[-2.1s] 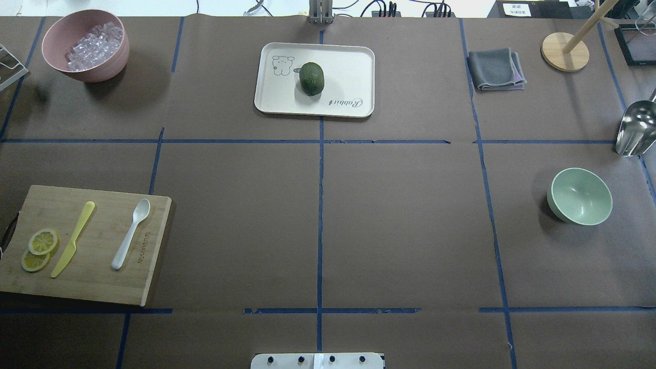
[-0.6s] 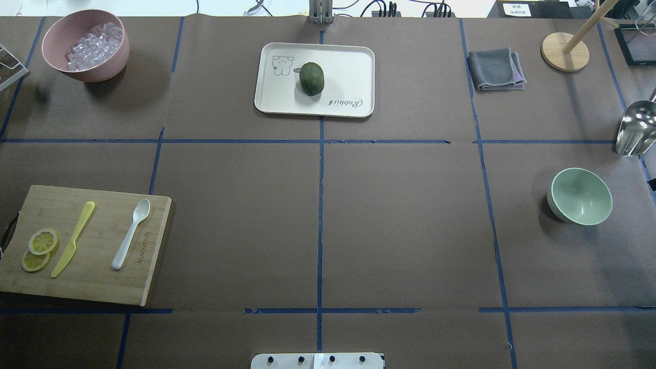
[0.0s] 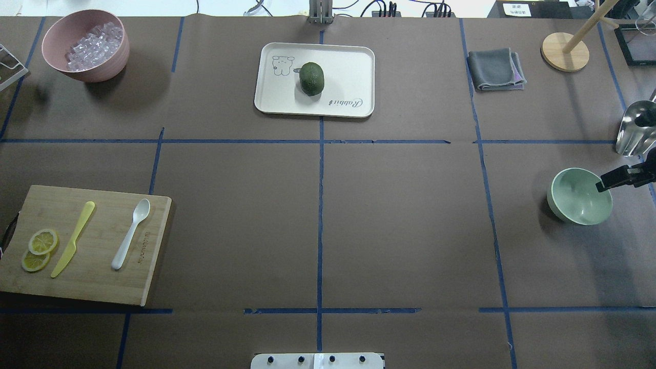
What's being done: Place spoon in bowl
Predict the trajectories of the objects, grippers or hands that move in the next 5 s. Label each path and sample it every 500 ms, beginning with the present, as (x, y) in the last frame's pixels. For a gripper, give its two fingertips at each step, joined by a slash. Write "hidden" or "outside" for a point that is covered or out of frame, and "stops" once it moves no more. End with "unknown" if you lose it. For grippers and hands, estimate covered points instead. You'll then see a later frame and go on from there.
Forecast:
green bowl: (580, 197) (577, 196) (558, 189) (466, 194) (375, 198) (326, 202) (321, 204) stops
robot's left gripper: outside outside outside outside outside outside outside (15, 177)/(51, 187) (99, 202)/(133, 215) (115, 213)/(144, 227) (118, 218)/(144, 230)
robot's right gripper: (599, 189)/(633, 184) (586, 195)/(610, 192) (580, 188)/(582, 188) (488, 188)/(490, 189) (382, 208)/(384, 208) (350, 207)/(352, 207) (343, 207)/(353, 209) (350, 194)/(380, 201) (409, 177)/(449, 190) (424, 180)/(464, 191) (424, 181)/(464, 191)

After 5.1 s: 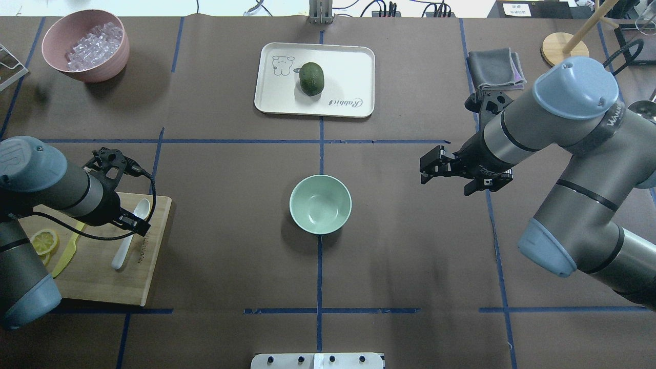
white spoon: (131, 233) (131, 233) (131, 233) (132, 234) (136, 235) (140, 235) (169, 227) (241, 209) (293, 219) (311, 220) (315, 223)
robot's left gripper: (119, 219)/(144, 231) (118, 221)/(143, 233) (119, 224)/(142, 234) (128, 233)/(138, 238) (135, 237)/(139, 238) (136, 236)/(139, 238) (156, 229)/(159, 230) (238, 210)/(241, 210) (295, 220)/(299, 221) (309, 220)/(313, 221) (312, 219)/(317, 220)
robot's right gripper: (424, 181)/(464, 191) (424, 180)/(463, 191) (424, 181)/(463, 191) (423, 181)/(463, 191) (423, 181)/(462, 191) (423, 180)/(463, 191) (434, 175)/(474, 186) (478, 167)/(518, 177) (499, 166)/(540, 174) stops

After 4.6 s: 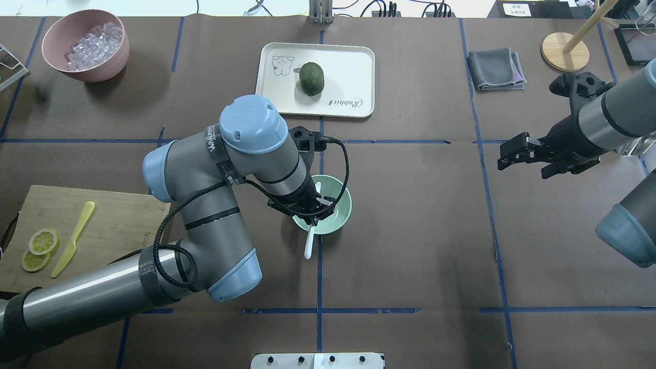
robot's left gripper: (311, 220)/(314, 221) (308, 217)/(322, 219) (291, 190)/(317, 192) (211, 161)/(240, 164) (55, 130)/(84, 141) outside outside outside outside outside outside
robot's right gripper: (500, 166)/(540, 174) (502, 167)/(542, 175) (513, 169)/(554, 176) (588, 168)/(630, 170) outside outside outside outside outside stops

